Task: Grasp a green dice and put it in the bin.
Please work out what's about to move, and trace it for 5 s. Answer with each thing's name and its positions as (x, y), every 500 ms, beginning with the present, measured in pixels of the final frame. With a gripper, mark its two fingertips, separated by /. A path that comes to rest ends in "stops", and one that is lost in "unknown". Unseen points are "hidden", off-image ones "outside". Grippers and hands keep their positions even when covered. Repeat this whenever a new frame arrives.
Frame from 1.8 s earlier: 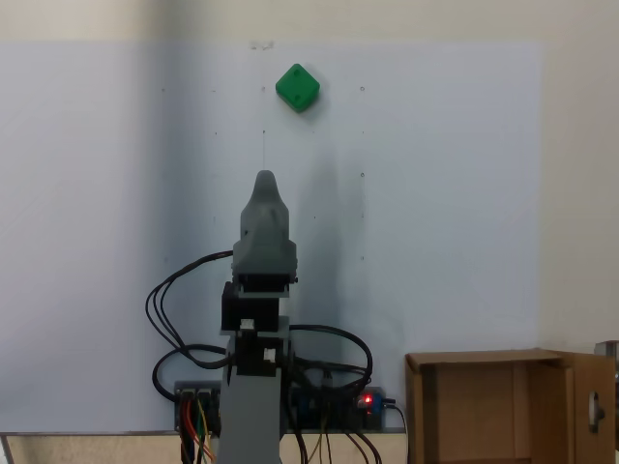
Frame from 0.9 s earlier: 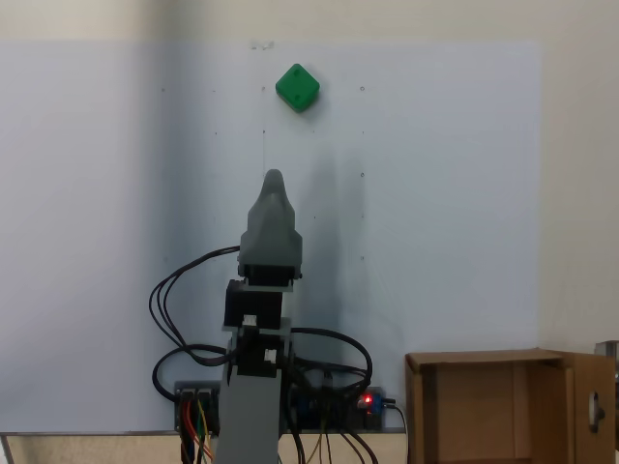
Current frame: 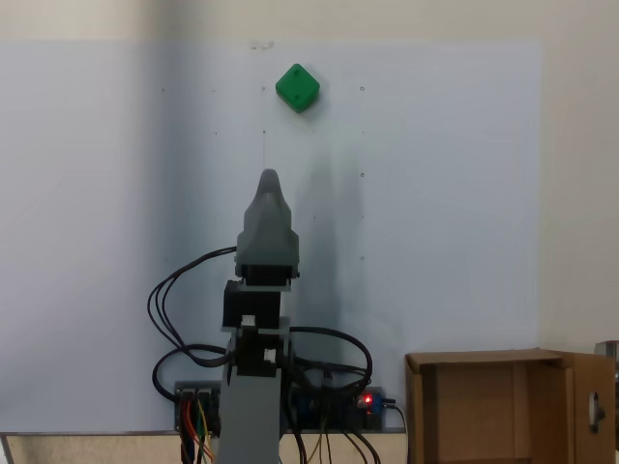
grey robot gripper: (270, 170)/(270, 176) (281, 157)/(281, 162) (290, 116)/(289, 123) (296, 132)/(292, 140) (309, 123)/(303, 132) (322, 89)/(315, 99) (302, 68)/(294, 81) (306, 56)/(288, 82) (309, 56)/(288, 88) (309, 57)/(288, 91) (309, 59)/(287, 93)

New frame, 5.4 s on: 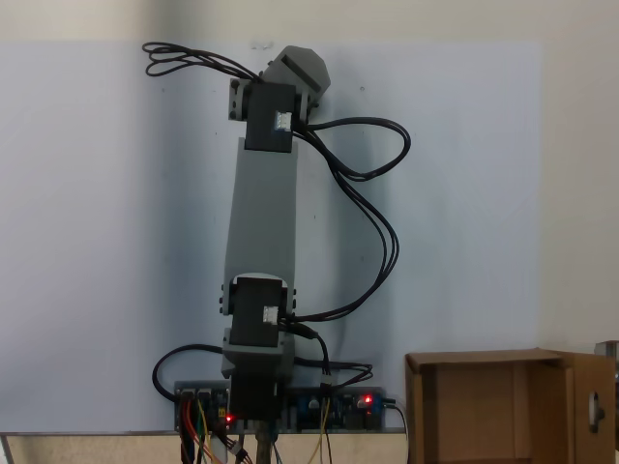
green dice: hidden hidden hidden hidden hidden hidden (355, 106) (464, 205) (499, 358) (462, 419) (489, 429)
grey robot gripper: (309, 60)/(286, 95) (312, 60)/(287, 96) (312, 63)/(287, 98) (311, 70)/(288, 100) (314, 79)/(293, 102) (339, 85)/(316, 110) (364, 92)/(339, 117) (485, 200)/(444, 212) (521, 362)/(477, 356) (482, 425)/(441, 413) (510, 434)/(469, 421)

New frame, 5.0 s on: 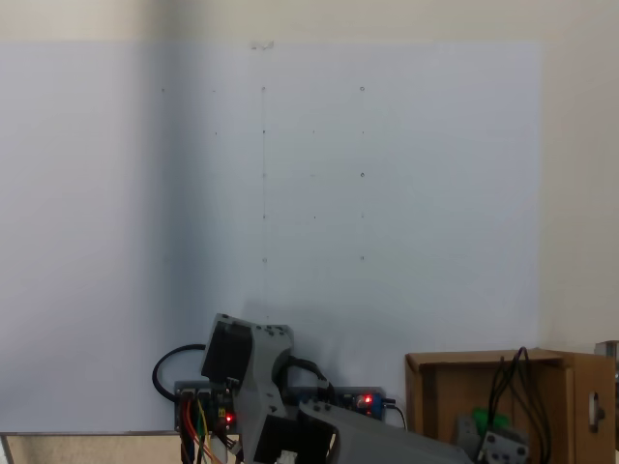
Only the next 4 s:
green dice: (489, 429) (481, 437) (477, 438) stops
grey robot gripper: (510, 434)/(469, 421) (518, 442)/(468, 425) (515, 259)/(491, 258) (480, 145)/(473, 153) (398, 135)/(394, 143) (316, 126)/(314, 132) (303, 133)/(302, 139) (296, 174)/(295, 180) (298, 178)/(297, 184)

